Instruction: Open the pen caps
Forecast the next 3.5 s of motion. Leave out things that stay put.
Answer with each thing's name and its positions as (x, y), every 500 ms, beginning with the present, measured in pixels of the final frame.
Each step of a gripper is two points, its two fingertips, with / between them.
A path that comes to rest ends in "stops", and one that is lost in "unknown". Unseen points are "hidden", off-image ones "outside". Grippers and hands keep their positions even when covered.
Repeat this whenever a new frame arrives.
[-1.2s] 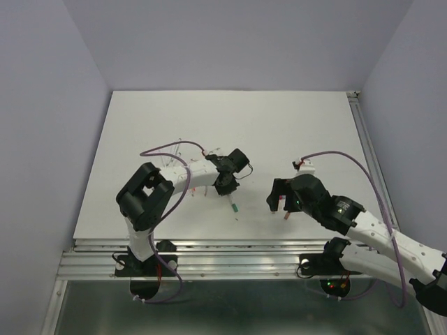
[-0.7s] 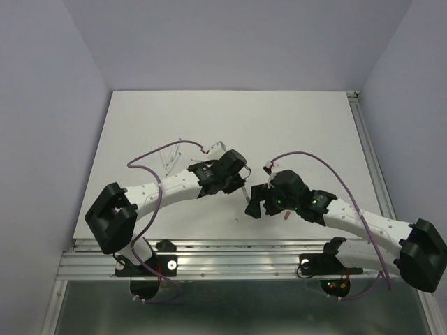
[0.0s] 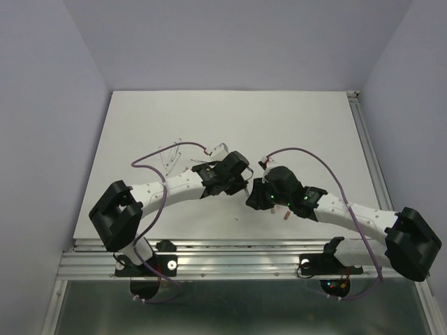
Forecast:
white pen body: (244, 186) (246, 184) (227, 172) (213, 172) (215, 188) stops
robot's left gripper: (244, 186)/(245, 185) (243, 182)/(244, 182) (210, 148)/(211, 148) (210, 176)/(211, 175) (213, 184)/(214, 184) (211, 183)/(219, 181) (197, 159)/(219, 150) (158, 171)/(177, 155)
robot's right gripper: (245, 203)/(249, 202) (246, 203)/(248, 202) (257, 228)/(259, 228) (267, 219)/(269, 219) (267, 211)/(271, 211) (265, 209)/(274, 208) (264, 180)/(287, 183) (284, 175)/(307, 184)

